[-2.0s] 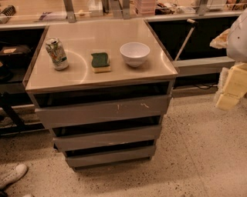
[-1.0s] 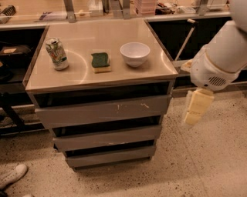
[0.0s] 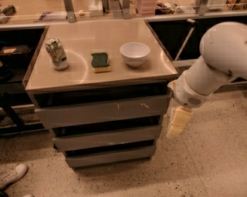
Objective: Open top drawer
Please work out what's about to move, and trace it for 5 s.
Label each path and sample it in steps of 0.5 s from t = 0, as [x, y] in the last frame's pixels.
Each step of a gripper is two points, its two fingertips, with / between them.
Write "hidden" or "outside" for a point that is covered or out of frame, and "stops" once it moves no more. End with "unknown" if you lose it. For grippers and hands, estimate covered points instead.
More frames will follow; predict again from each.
gray top drawer: [101, 86] [101, 86] [101, 86] [101, 86] [101, 86] [101, 86] [101, 86] [101, 86] [101, 87] [101, 90] [102, 92]
robot gripper with yellow fingers: [171, 137]/[168, 85] [161, 139]/[161, 92] [153, 136]/[154, 92] [150, 131]/[151, 90] [147, 130]/[147, 90] [146, 131]/[146, 92] [146, 131]/[146, 93] [145, 129]/[145, 95] [144, 122]/[145, 98] [144, 114]/[144, 102] [144, 113]/[144, 104]

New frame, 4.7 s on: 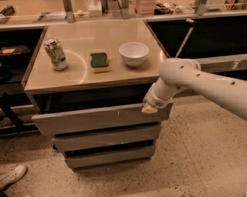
gray top drawer: [101, 91] [102, 93] [102, 95] [102, 97] [102, 98] [103, 101] [103, 104] [104, 107] [104, 109] [104, 113] [103, 116]
robot gripper with yellow fingers: [144, 112]/[144, 104] [144, 113]/[144, 105] [145, 115]/[144, 107] [146, 118]/[145, 110] [146, 120]/[145, 112] [148, 124]/[147, 115] [150, 127]/[148, 119] [151, 130]/[149, 121] [151, 133]/[150, 124] [153, 137]/[151, 128] [154, 140]/[152, 131]

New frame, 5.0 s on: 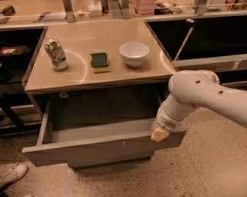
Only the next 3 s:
gray top drawer: [103, 116] [104, 118] [105, 122] [105, 125] [105, 127] [106, 129] [106, 131]
robot gripper with yellow fingers: [154, 140]/[152, 131] [155, 143]/[154, 134] [157, 148]/[156, 138] [158, 152]/[157, 142] [159, 154]/[158, 144] [160, 156]/[159, 146] [161, 159]/[160, 149]

